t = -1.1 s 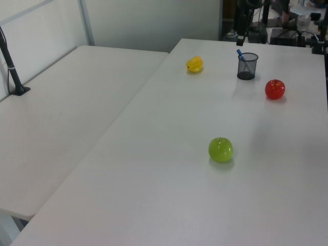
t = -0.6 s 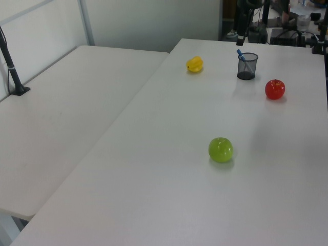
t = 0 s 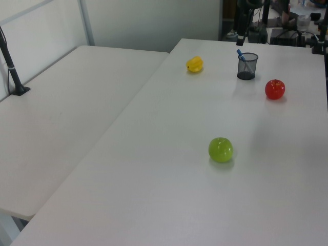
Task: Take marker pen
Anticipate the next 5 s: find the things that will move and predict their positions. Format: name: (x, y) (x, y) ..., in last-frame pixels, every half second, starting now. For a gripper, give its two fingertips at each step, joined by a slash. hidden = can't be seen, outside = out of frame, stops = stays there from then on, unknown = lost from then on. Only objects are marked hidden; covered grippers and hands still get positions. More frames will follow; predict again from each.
gripper: (244, 35)/(239, 43) (244, 35)/(239, 44) (244, 35)/(239, 43) (245, 29)/(240, 37) (243, 15)/(236, 24) (242, 19)/(236, 27) (241, 28)/(237, 34) (242, 37)/(238, 43) (242, 43)/(238, 49) (240, 50)/(238, 53) (238, 47)/(237, 49)

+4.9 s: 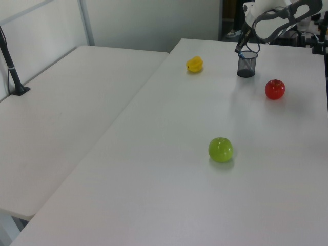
blue and white marker pen: (245, 61) (240, 42) (230, 39) (221, 59) (217, 87) (215, 110) (214, 120) stops
gripper: (239, 49)/(237, 51) (235, 27)/(233, 29) (226, 20)/(224, 22) (214, 42)/(212, 43) (207, 73)/(206, 74) (205, 96)/(204, 97) (206, 96)/(201, 102) (213, 76)/(206, 84) (245, 45)/(237, 53) (262, 31)/(254, 38) (250, 33)/(245, 41)

